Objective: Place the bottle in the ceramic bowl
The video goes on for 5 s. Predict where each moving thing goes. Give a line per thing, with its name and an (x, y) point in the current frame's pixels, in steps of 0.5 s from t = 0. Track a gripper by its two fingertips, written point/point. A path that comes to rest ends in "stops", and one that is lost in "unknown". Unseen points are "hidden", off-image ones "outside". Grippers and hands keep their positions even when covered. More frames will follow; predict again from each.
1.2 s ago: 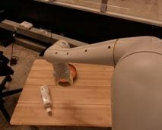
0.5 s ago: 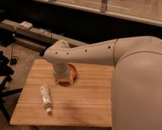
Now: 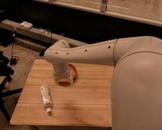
clear plastic bottle: (46, 99) (46, 99) (46, 99) (46, 99) (46, 99) (46, 99) (46, 99) (46, 99) (46, 99) (45, 94) (45, 88)
robot's right gripper: (57, 86)/(73, 84) (57, 86)/(73, 84) (57, 86)/(72, 84) (44, 91)/(60, 86) (38, 99)/(54, 93) (36, 104)/(51, 96) (37, 102)/(51, 94) (39, 100)/(52, 92) (40, 101)/(52, 93) (44, 98)/(47, 96) (45, 85)/(46, 84)

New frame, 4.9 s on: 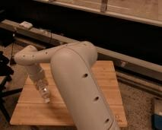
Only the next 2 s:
clear plastic bottle: (44, 91) (51, 76) hidden hidden (67, 67)
robot's right gripper: (44, 88)/(45, 88) (52, 74)/(53, 74) (59, 69)/(61, 68) (61, 70)/(71, 67) (61, 68)/(75, 65)

